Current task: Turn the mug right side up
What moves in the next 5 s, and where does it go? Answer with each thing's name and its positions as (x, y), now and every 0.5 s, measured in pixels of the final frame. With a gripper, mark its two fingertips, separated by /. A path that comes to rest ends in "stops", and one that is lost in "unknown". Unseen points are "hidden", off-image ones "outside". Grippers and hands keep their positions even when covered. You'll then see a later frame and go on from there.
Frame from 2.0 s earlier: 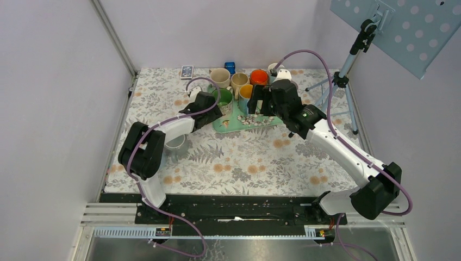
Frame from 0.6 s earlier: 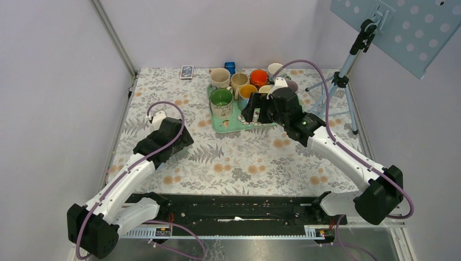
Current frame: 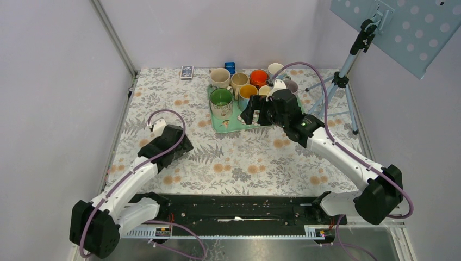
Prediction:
grey mug: hidden hidden hidden (179, 147) (184, 144) (199, 133) (213, 124) (224, 117) (235, 111) (240, 108) (238, 108)
robot's left gripper: (169, 156)/(187, 145) (177, 155)/(195, 146) (177, 154)/(187, 149) (179, 154)/(184, 152) (182, 150)/(185, 149) (194, 142)/(197, 140) (212, 127)/(213, 125) (221, 120)/(221, 117) (229, 121)/(230, 119) (234, 119)/(234, 117) (234, 120)/(234, 118)
robot's right gripper: (241, 115)/(260, 114) (242, 115)/(261, 114) (241, 115)/(260, 115) (241, 116)/(259, 115) (239, 119)/(257, 119) (233, 121)/(249, 122) (227, 127)/(238, 130) (225, 128)/(232, 134) (228, 121)/(232, 129) stops

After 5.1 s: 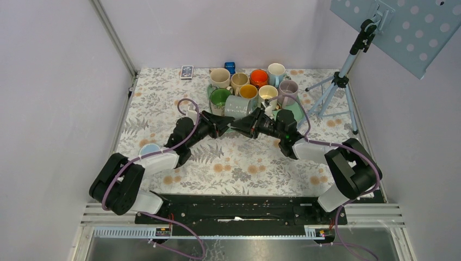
grey mug: (238, 107) (239, 111) (243, 115) (242, 115) (240, 115) (237, 117) (234, 119) (234, 118) (236, 117) stops
robot's left gripper: (234, 121)/(234, 118) (236, 127)/(237, 122) (236, 136)/(239, 127) (226, 137)/(235, 125) (205, 133)/(218, 123) (197, 134)/(212, 124) stops
robot's right gripper: (231, 123)/(232, 126) (234, 127)/(236, 129) (239, 132)/(241, 134) (241, 131)/(244, 131) (240, 132)/(244, 133) (236, 135)/(239, 135) (236, 134)/(240, 134) (239, 131)/(243, 131) (242, 128)/(247, 127) (244, 132)/(252, 130) (244, 130)/(254, 128)

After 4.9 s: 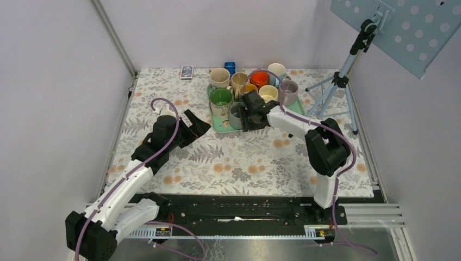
light blue mug: hidden hidden hidden hidden hidden hidden hidden (152, 157) (152, 157) (153, 157) (165, 153)
robot's left gripper: (195, 135)/(209, 125) (195, 135)/(209, 125) (195, 135)/(209, 125) (194, 136)/(209, 126) (193, 138)/(208, 128) (193, 138)/(208, 128) (184, 136)/(199, 124) (153, 151)/(169, 133) (134, 150)/(147, 131) (139, 162)/(146, 142) (150, 158)/(158, 139)
robot's right gripper: (244, 130)/(254, 128) (251, 130)/(261, 128) (254, 126)/(264, 125) (250, 125)/(261, 123) (242, 113)/(258, 111) (237, 114)/(252, 112) (238, 116)/(254, 114) (241, 111)/(259, 110) (240, 118)/(257, 118) stops

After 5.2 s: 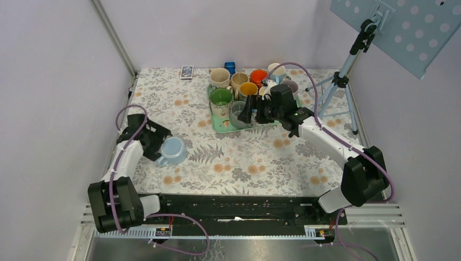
light blue mug: (173, 151) (179, 152) (185, 153) (190, 154) (193, 156) (195, 154) (197, 152) (197, 151) (200, 143) stops
robot's left gripper: (162, 153)/(171, 135) (172, 152)/(185, 137) (172, 154)/(187, 140) (179, 157)/(195, 145) (188, 163)/(206, 155) (193, 161)/(206, 157) (196, 158)/(205, 156) (194, 158)/(202, 156) (193, 158)/(200, 156) (195, 155)/(199, 154) (196, 154)/(200, 154)

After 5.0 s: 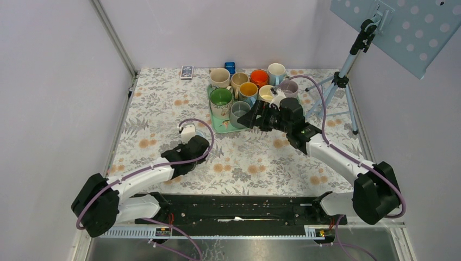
light blue mug: (200, 143) (207, 142) (216, 131) (224, 122) (229, 117) (229, 115) (227, 113) (226, 112) (228, 115) (237, 116) (247, 118)
robot's left gripper: (196, 154)/(199, 154) (204, 151)/(207, 149) (214, 139)/(215, 136) (222, 131)/(223, 129) (226, 129)/(226, 127) (226, 126)/(226, 124) (226, 125)/(226, 123) (226, 127)/(226, 121) (227, 133)/(227, 122) (226, 134)/(228, 123) (225, 131)/(229, 121)
robot's right gripper: (238, 120)/(251, 122) (236, 129)/(247, 134) (230, 136)/(239, 142) (226, 136)/(231, 142) (224, 131)/(227, 137) (223, 129)/(224, 133) (223, 128)/(223, 131) (222, 128)/(224, 131) (224, 132)/(227, 134) (234, 133)/(237, 134) (246, 133)/(250, 134)

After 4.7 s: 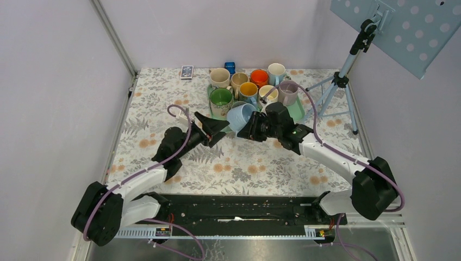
light blue mug: (241, 118) (251, 119) (264, 126) (272, 118) (275, 110) (277, 111) (276, 112) (275, 111) stops
robot's right gripper: (238, 134)/(241, 135) (252, 131)/(256, 131) (269, 125)/(273, 126) (277, 114)/(281, 115) (278, 104)/(282, 105) (281, 109)/(285, 110) (277, 110)/(282, 111) (273, 115)/(280, 117) (269, 118)/(277, 121) (265, 120)/(274, 124) (265, 119)/(273, 122)

